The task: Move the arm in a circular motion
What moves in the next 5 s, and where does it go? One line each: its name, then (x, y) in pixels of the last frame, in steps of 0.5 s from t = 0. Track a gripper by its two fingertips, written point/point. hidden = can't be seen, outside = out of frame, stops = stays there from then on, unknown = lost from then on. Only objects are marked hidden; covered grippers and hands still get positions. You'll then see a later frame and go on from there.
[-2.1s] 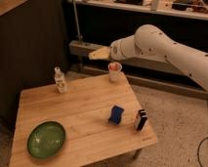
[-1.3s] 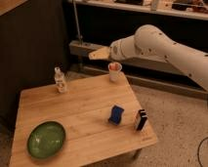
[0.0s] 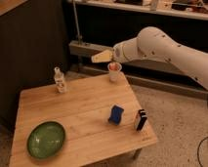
robot's right gripper: (113, 57)/(93, 61) (109, 66)/(89, 72) (107, 80)/(87, 90) (96, 90)/(76, 104) (66, 88)/(43, 106) (59, 83)/(36, 100) (75, 74)/(57, 86) (102, 76)/(85, 83) (123, 81)/(107, 88) (121, 89)/(104, 100) (102, 96)/(86, 114)

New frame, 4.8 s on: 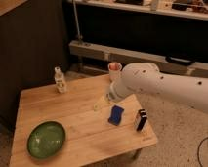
robot's right gripper: (111, 94)/(95, 109) (82, 95)/(65, 116) (57, 83)/(39, 102) (60, 70)/(42, 83) (80, 74)/(63, 81) (101, 80)/(84, 86) (119, 91)/(101, 98) (116, 101)/(97, 114) (92, 93)/(73, 111) (70, 74)/(50, 91) (76, 62)/(59, 73)

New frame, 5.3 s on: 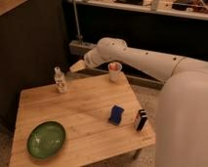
robot's right gripper: (88, 62)/(71, 71) (111, 68)/(95, 75) (129, 80)/(111, 87) (122, 93)/(103, 105) (89, 95)/(68, 114) (58, 80)/(36, 101) (64, 67)/(43, 82) (92, 68)/(73, 77) (118, 80)/(99, 85) (126, 92)/(107, 99) (105, 101)/(84, 116)

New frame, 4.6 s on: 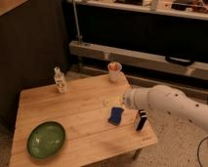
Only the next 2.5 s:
robot's right gripper: (124, 95)/(104, 103) (99, 101)/(78, 118) (58, 90)/(34, 117) (60, 79)/(36, 101) (82, 72)/(61, 84) (108, 75)/(90, 81)

